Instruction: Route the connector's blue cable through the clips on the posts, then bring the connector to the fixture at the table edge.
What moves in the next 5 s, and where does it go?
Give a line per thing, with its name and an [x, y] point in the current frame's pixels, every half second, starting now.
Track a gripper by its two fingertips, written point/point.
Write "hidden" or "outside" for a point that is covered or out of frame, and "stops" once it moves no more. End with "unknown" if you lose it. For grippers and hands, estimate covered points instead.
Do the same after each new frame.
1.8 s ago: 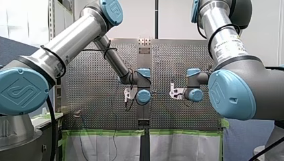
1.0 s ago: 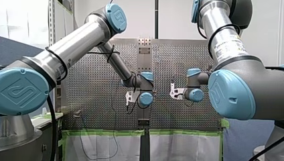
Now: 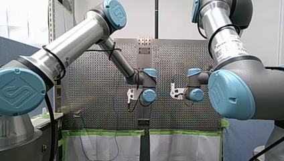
left gripper: [149, 91]/[149, 96] [149, 90]/[149, 96] [148, 90]/[148, 95] [147, 90]/[147, 95] [148, 90]/[148, 94] [150, 90]/[150, 93] [151, 90]/[151, 93] [152, 90]/[152, 93] [154, 91]/[154, 94] [156, 92]/[156, 95] [157, 91]/[157, 94]

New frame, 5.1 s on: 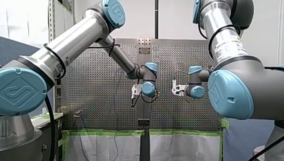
left gripper: [158, 91]/[157, 94] [159, 91]/[158, 94] [161, 91]/[160, 94] [163, 92]/[162, 95] [163, 91]/[162, 94] [162, 84]/[162, 87] [158, 74]/[158, 77] [151, 68]/[153, 72] [146, 62]/[148, 66] [139, 63]/[140, 67] [135, 77]/[136, 80]

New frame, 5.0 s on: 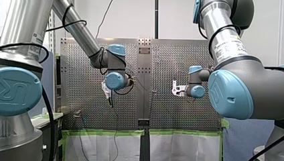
blue cable with connector: [117, 106] [117, 104] [118, 101] [118, 98] [119, 96] [119, 94] stops
left gripper: [135, 77]/[136, 80] [128, 84]/[128, 88] [120, 93]/[120, 98] [119, 94]/[119, 99] [119, 94]/[119, 99] [119, 95]/[118, 99] stops
right gripper: [184, 89]/[184, 92] [187, 85]/[187, 87] [189, 75]/[189, 77] [195, 69]/[195, 72] [201, 69]/[201, 72] [206, 69]/[206, 71] [210, 68]/[210, 70] [211, 68]/[211, 70] stops

